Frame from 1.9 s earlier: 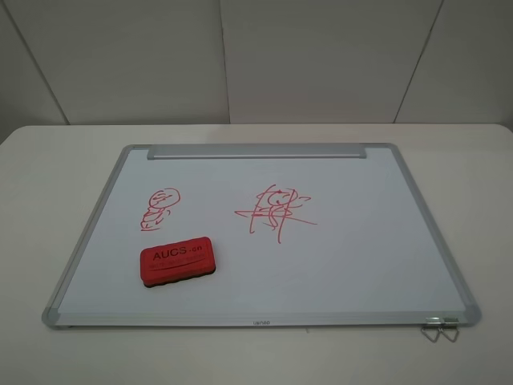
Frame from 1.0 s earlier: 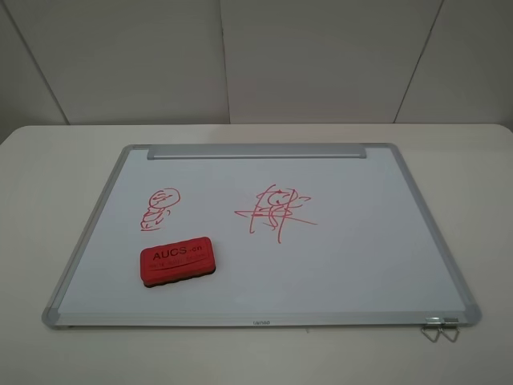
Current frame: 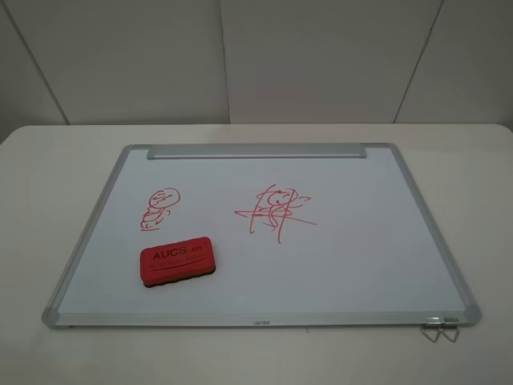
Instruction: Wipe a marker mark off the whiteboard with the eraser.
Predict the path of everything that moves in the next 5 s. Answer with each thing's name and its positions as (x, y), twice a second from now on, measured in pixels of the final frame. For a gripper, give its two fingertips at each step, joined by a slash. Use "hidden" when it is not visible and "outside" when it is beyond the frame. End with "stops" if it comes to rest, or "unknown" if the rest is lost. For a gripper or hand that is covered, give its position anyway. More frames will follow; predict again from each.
black robot gripper: outside (47, 178)/(52, 169) (85, 197)/(92, 196) (130, 202)/(139, 228) (145, 216)/(151, 243) (143, 224)/(149, 252) (140, 244)/(146, 269) (140, 260)/(146, 282) (156, 265)/(161, 285) (171, 273)/(174, 290) (170, 269)/(174, 286)

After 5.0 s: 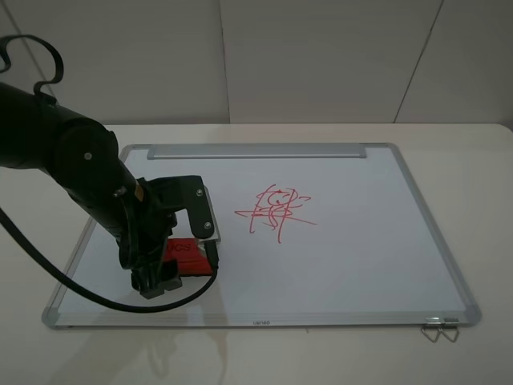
red whiteboard eraser: (180, 257) (180, 257) (180, 257) (180, 257) (180, 257) (180, 257) (180, 257) (180, 256) (180, 256) (171, 244) (153, 253)
black robot gripper: (170, 269)/(174, 286) (173, 253)/(175, 269) (174, 257)/(176, 274) (175, 258)/(176, 274) (175, 259)/(177, 274) (177, 263)/(178, 278) (179, 267)/(179, 281) (179, 247)/(181, 276) (179, 239)/(181, 274) (168, 231)/(182, 259) (148, 240)/(171, 264)

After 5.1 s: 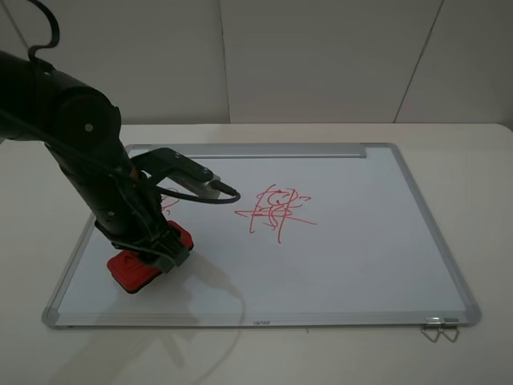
red whiteboard eraser: (150, 256) (132, 259) (101, 244) (89, 227) (88, 209) (110, 203) (126, 204) (135, 208) (181, 208) (171, 201) (160, 200)
black robot gripper: (145, 242)/(169, 265) (127, 243)/(156, 265) (88, 233)/(124, 246) (73, 221)/(112, 226) (70, 208)/(110, 207) (91, 203)/(130, 200) (107, 203)/(145, 201) (117, 208)/(154, 207) (161, 207)/(199, 209) (152, 201)/(190, 202) (141, 199)/(178, 201)

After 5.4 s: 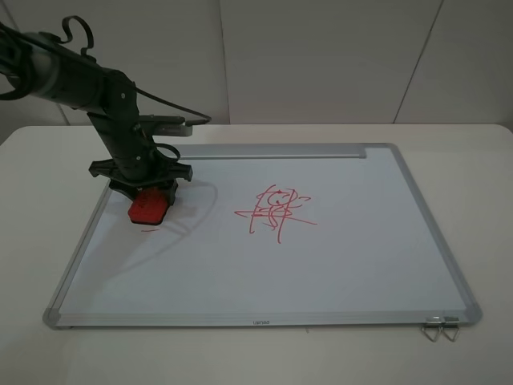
red whiteboard eraser: (154, 201) (199, 225) (168, 220) (121, 218) (116, 237) (99, 229) (99, 230) (98, 238) (96, 256) (96, 265) (99, 267)
black robot gripper: (135, 198)/(172, 202) (179, 219)/(217, 228) (148, 217)/(186, 222) (101, 218)/(140, 218) (97, 232)/(138, 239) (81, 221)/(123, 231) (79, 223)/(124, 232) (77, 233)/(124, 239) (75, 253)/(122, 257) (75, 264)/(121, 266) (77, 264)/(124, 265)

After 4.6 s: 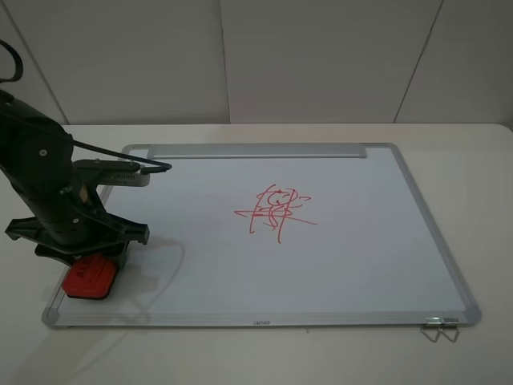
black robot gripper: (75, 264)/(122, 265) (77, 264)/(124, 265) (67, 258)/(119, 256) (36, 220)/(92, 218) (0, 188)/(56, 186) outside outside outside outside outside outside

